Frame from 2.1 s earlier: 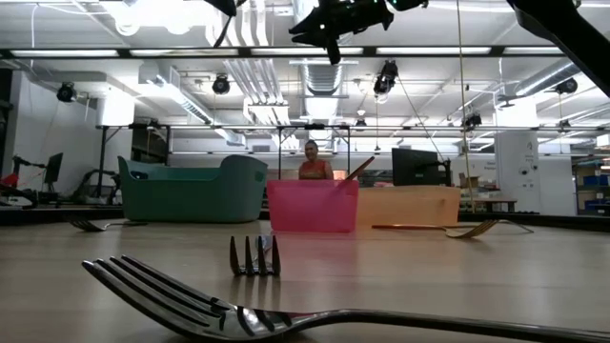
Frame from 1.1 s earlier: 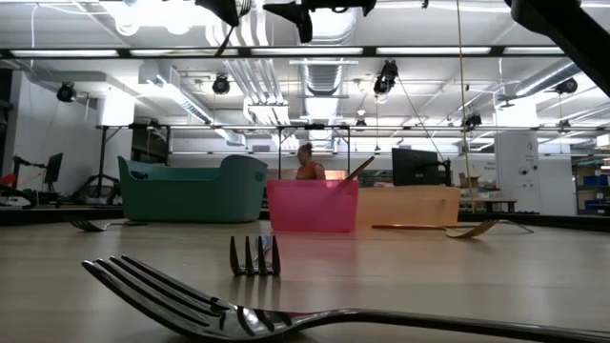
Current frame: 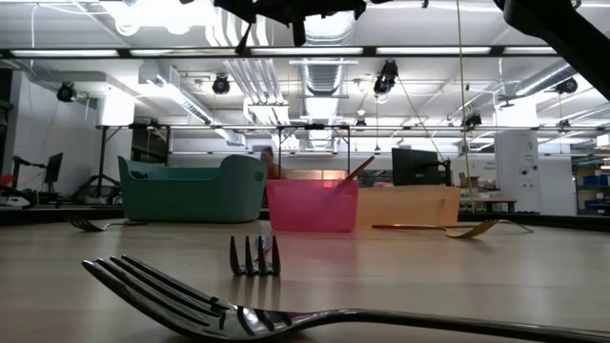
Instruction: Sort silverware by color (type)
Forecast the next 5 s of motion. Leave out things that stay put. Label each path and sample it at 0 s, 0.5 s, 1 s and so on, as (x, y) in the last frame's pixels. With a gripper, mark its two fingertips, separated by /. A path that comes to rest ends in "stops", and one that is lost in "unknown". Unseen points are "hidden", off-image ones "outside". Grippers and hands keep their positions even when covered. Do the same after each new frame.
dark metal fork: (250, 26) (264, 22) (312, 53) (330, 41) (322, 25) (316, 26) (314, 26) (308, 28) (297, 33) (299, 59) (281, 49)
robot's left gripper: (251, 21)/(251, 21) (249, 17)/(257, 15) (274, 12)/(278, 4) (303, 25)/(303, 10) (319, 31)/(320, 10) (330, 26)/(330, 9) (329, 19)/(329, 18) (324, 21)/(324, 21) (316, 28)/(316, 28) (301, 42)/(301, 42) (283, 34)/(283, 34)
robot's right gripper: (253, 7)/(253, 7) (265, 6)/(265, 7) (294, 33)/(294, 34) (317, 9)/(317, 9) outside (302, 1)/(302, 1) outside (298, 5)/(299, 11) (301, 13)/(305, 23) (300, 5)/(307, 17) (307, 22)/(312, 33)

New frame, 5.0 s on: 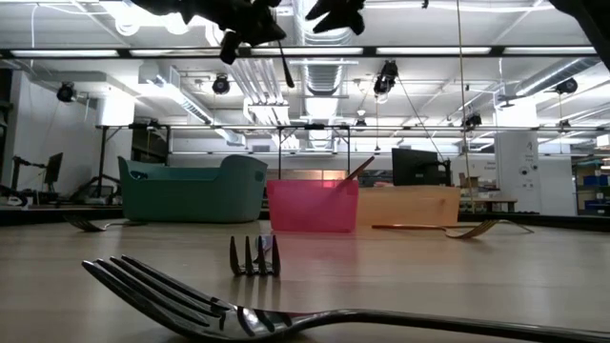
dark metal fork: (281, 49) (285, 40) (293, 39) (305, 47) (344, 82) (391, 140) hidden hidden hidden hidden hidden
robot's left gripper: (283, 34)/(283, 34) (284, 24)/(284, 24) (284, 19)/(284, 19) (290, 25)/(292, 21) (276, 49)/(288, 31) (265, 47)/(279, 27) (265, 48)/(278, 28) (265, 48)/(278, 28) (265, 48)/(278, 28) (253, 73)/(269, 55) (171, 143)/(196, 138)
robot's right gripper: (307, 22)/(312, 33) (282, 32)/(289, 39) (280, 42)/(280, 42) (290, 50)/(290, 50) (322, 83)/(323, 83) (388, 147)/(388, 147) (416, 181)/(416, 181) (403, 196)/(403, 196) (397, 203)/(398, 204) (394, 190)/(398, 193) (363, 144)/(367, 147)

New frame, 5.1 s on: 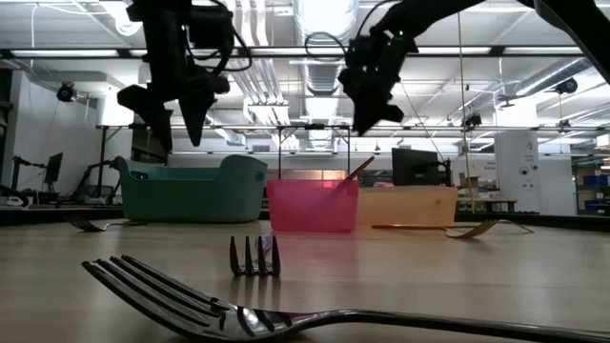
robot's left gripper: (170, 150)/(194, 146) (154, 170)/(177, 171) (152, 183)/(176, 184) (165, 182)/(188, 182) (164, 182)/(188, 182) (156, 182)/(175, 183) (134, 183)/(150, 184) (135, 182)/(151, 184) (136, 182)/(152, 184) (137, 182)/(153, 184) (149, 174)/(164, 173)
robot's right gripper: (354, 133)/(358, 137) (314, 75)/(317, 78) (306, 57)/(309, 61) (299, 46)/(302, 50) (289, 42)/(291, 47) (299, 49)/(301, 55) (363, 58)/(367, 65) (420, 115)/(424, 120) (412, 200)/(421, 203) (412, 234)/(423, 236) (420, 235)/(421, 235)

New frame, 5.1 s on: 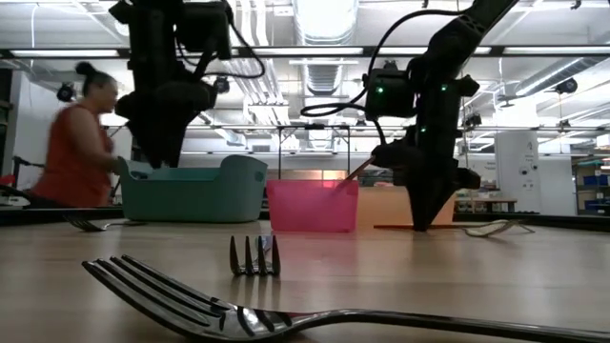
gold fork: (449, 229) (416, 155) (368, 99) (328, 91) (312, 91) (302, 84) (297, 75) (287, 67) (280, 60) (275, 53) (266, 44)
robot's left gripper: (157, 168)/(172, 167) (188, 141)/(200, 138) (206, 123)/(216, 122) (210, 83)/(223, 73) (230, 56)/(242, 29) (247, 64)/(259, 35) (250, 60)/(262, 35) (256, 80)/(270, 59) (265, 71)/(268, 67) (268, 54)/(269, 53) (269, 42)/(269, 42)
robot's right gripper: (421, 230)/(422, 230) (418, 164)/(419, 164) (345, 90)/(345, 91) (312, 86)/(312, 87) (307, 92)/(306, 92) (295, 83)/(295, 83) (288, 76)/(288, 76) (274, 62)/(274, 62) (275, 62)/(274, 62) (273, 58)/(271, 56) (266, 53)/(260, 45)

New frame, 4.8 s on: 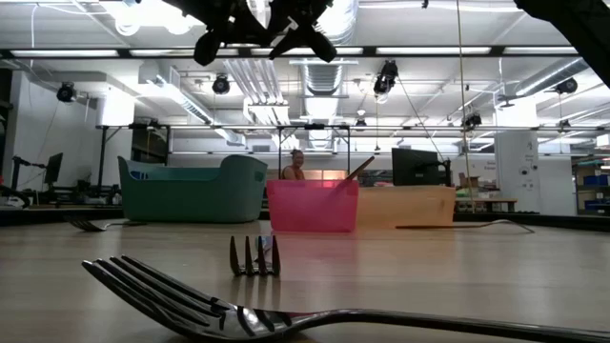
gold fork: (269, 46) (262, 42) (253, 36) hidden hidden hidden hidden hidden hidden hidden hidden
robot's left gripper: (270, 40)/(270, 40) (265, 43)/(265, 43) (257, 43)/(257, 43) (241, 23)/(241, 23) outside outside outside outside outside outside outside
robot's right gripper: (269, 57)/(263, 49) (269, 54)/(264, 46) (271, 43)/(266, 35) (285, 30)/(286, 25) outside outside outside outside outside outside outside

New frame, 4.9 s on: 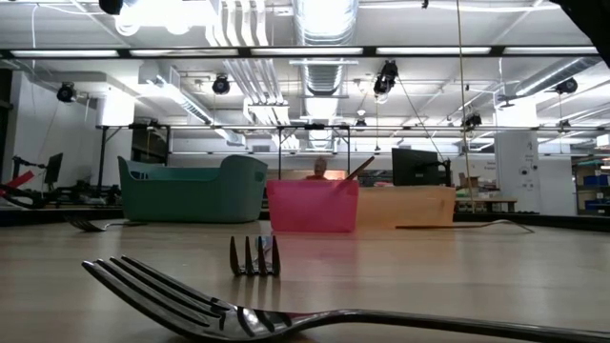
gold fork: hidden hidden hidden hidden hidden hidden (291, 34) (318, 90) (321, 142) (322, 178) (318, 192)
robot's right gripper: outside outside outside outside outside outside (288, 50)/(288, 50) (314, 90)/(315, 91) (331, 145)/(331, 145) (329, 165)/(330, 165) (323, 169)/(331, 172)

